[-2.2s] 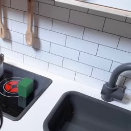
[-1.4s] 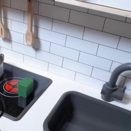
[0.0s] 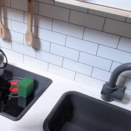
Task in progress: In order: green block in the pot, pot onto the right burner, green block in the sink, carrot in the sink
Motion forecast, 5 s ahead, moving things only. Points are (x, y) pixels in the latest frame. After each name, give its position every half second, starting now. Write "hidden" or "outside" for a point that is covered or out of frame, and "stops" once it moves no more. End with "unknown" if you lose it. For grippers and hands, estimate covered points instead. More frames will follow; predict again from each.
gripper: outside outside (3, 83) (12, 78) (18, 76) (20, 80) (22, 84) (24, 85) (26, 88) stops

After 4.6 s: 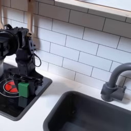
green block: (25, 88) (23, 87) (17, 79) (10, 71) (7, 66) hidden hidden hidden hidden hidden hidden
gripper: (27, 87) (26, 85) (22, 76) (15, 67) (4, 60) outside outside outside outside outside outside

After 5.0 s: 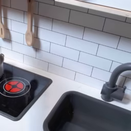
green block: hidden hidden hidden hidden hidden hidden hidden hidden hidden (2, 81) (5, 84)
silver pot: (1, 65) (1, 65) (1, 65) (1, 65) (1, 65) (1, 66) (2, 70) (3, 75) (5, 78) (7, 80) (10, 82)
orange toy carrot: hidden hidden hidden hidden hidden hidden hidden hidden hidden (1, 75) (4, 78)
gripper: outside outside outside outside outside outside outside (0, 74) (8, 76) (13, 79) (18, 82)

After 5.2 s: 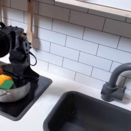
green block: (7, 86) (9, 88) (10, 88) stops
silver pot: (11, 83) (13, 84) (14, 85) stops
orange toy carrot: (6, 80) (7, 81) (8, 82) (8, 82) (8, 82) (8, 82) (8, 82) (8, 82) (9, 82) (9, 84) (10, 85)
gripper: (21, 83) (24, 85) (25, 79) (22, 74) (13, 73) (9, 76) (9, 79) (10, 78) (10, 80) (10, 85) (11, 86)

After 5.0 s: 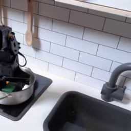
green block: (10, 89) (9, 89) (9, 87) (9, 78) (14, 67) (27, 69) (41, 75) (58, 84) (69, 95) (76, 108) (73, 117)
orange toy carrot: (10, 85) (11, 86) (12, 86) (14, 87) (16, 86) (13, 85) (14, 85) stops
gripper: (11, 86) (10, 87) (10, 83) (10, 71) (13, 59) (27, 59) (41, 65) (58, 75) (73, 88) (78, 100) (77, 104)

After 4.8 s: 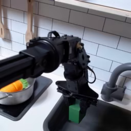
green block: (77, 112) (68, 125) (68, 129) (70, 129) stops
gripper: (77, 104) (78, 106) (65, 93) (51, 79) (38, 70) (22, 66) (9, 66) (4, 73) (11, 79) (15, 83) (14, 85)

